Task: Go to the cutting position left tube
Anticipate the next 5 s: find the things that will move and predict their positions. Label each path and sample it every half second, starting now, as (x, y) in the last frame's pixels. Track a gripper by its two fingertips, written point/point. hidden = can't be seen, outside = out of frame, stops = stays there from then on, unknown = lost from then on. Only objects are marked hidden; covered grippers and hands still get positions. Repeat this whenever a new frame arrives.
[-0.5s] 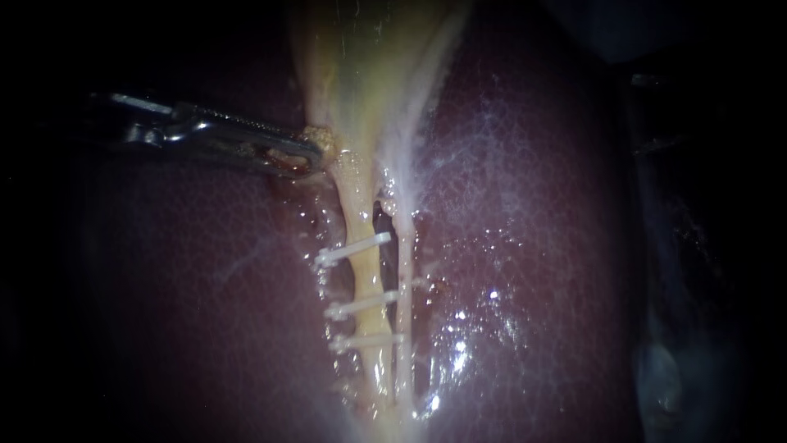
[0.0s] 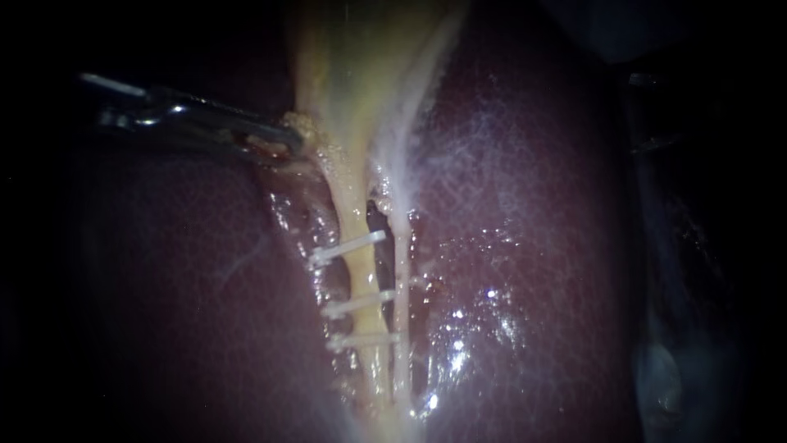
yellow duct with three white clips: (362, 274) (353, 273) (345, 271) (341, 269) (341, 269) (341, 269) (341, 269) (339, 271) (339, 271) (330, 273) (326, 272)
yellow-green gallbladder: (370, 62) (363, 62) (356, 62) stops
left gripper: (303, 137)/(296, 154) (287, 124)/(280, 143) (271, 112)/(264, 132) (262, 105)/(255, 126) (262, 107)/(255, 128) (262, 108)/(255, 129) stops
right gripper: outside outside outside (477, 171)/(477, 240) (411, 213)/(415, 278) (378, 244)/(379, 303) (374, 249)/(370, 300) (365, 253)/(363, 298) (339, 260)/(334, 298) (303, 263)/(305, 306) (280, 265)/(296, 309)

